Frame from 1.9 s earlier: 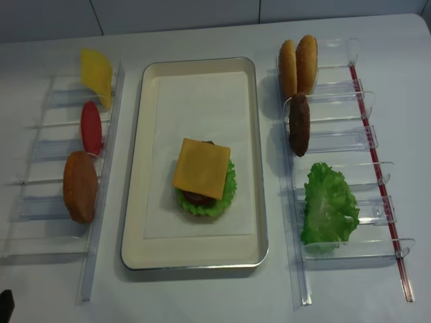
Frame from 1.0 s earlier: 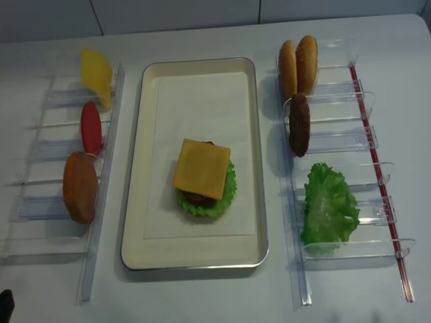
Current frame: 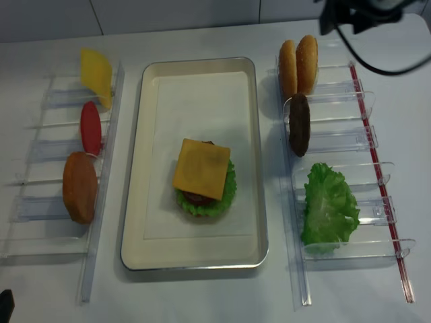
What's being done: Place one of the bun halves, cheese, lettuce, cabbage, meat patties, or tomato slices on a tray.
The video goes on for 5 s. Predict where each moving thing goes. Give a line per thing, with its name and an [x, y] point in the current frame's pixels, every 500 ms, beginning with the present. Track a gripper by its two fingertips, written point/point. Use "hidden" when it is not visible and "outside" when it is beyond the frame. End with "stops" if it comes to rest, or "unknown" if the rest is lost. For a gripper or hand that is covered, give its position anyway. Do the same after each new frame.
sesame top bun half: [288, 70] [288, 70] [288, 70] [288, 70] [288, 70] [286, 56] [283, 37] [248, 72] [213, 102] [204, 134] [207, 153]
right gripper: [323, 34]/[356, 32] [306, 42]/[337, 41] [289, 51]/[319, 50] [276, 59]/[303, 58] [279, 65]/[299, 64] [278, 49]/[296, 47] [275, 27]/[294, 24] [241, 58]/[260, 56] [210, 85]/[229, 89] [206, 117]/[224, 127] [208, 135]/[225, 146]

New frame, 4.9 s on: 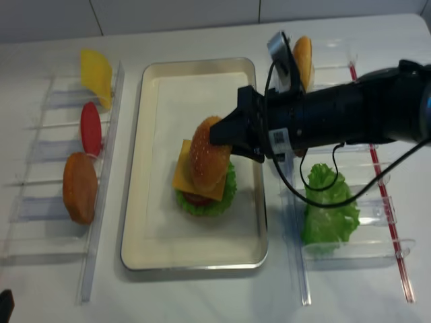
sesame top bun half: [209, 153] [195, 150] [197, 153] [198, 152] [195, 153] [195, 160] [196, 160] [198, 161] [200, 162] stops
right gripper: [211, 136]/[228, 147] [195, 131]/[213, 143] [197, 136]/[215, 146] [197, 134]/[215, 145] [195, 135]/[212, 147] [194, 140]/[212, 151] [196, 141]/[213, 153] [198, 143]/[215, 154] [204, 145]/[220, 157] [214, 149]/[229, 162] [214, 151]/[232, 165]

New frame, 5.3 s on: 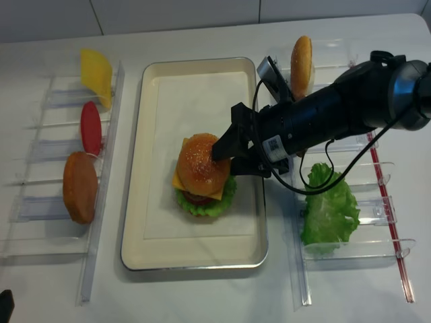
right gripper: [212, 153]/[230, 168] [211, 155]/[229, 171] [214, 157]/[233, 172] [220, 159]/[239, 174] [231, 145]/[255, 157] [308, 135]/[317, 149] [377, 131]/[380, 144] outside outside outside outside

